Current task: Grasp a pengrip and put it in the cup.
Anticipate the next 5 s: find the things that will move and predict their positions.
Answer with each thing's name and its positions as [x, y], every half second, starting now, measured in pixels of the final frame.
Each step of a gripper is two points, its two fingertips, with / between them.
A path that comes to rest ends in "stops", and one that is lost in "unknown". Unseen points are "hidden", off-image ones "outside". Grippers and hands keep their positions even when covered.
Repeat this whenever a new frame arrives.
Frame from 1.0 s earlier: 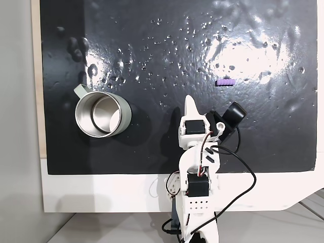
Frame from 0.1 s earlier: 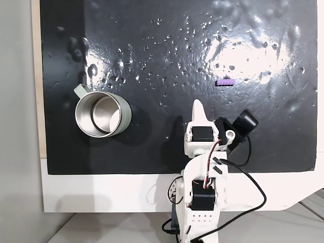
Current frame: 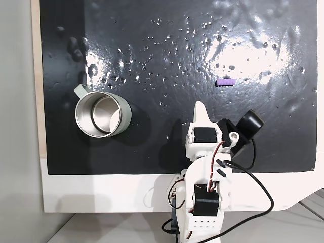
purple pen grip: [225, 82] [225, 82] [225, 82] [225, 82] [226, 84] [227, 88] [229, 92] [203, 93] [177, 93] hidden hidden
gripper: [202, 102]/[202, 102] [214, 107]/[218, 95] [233, 95]/[238, 79] [235, 91]/[237, 76] [232, 90]/[232, 76] [233, 86]/[233, 84] [235, 93]/[235, 92] [241, 96]/[241, 96] [168, 85]/[168, 84] [112, 95]/[111, 95] [92, 110]/[91, 110]

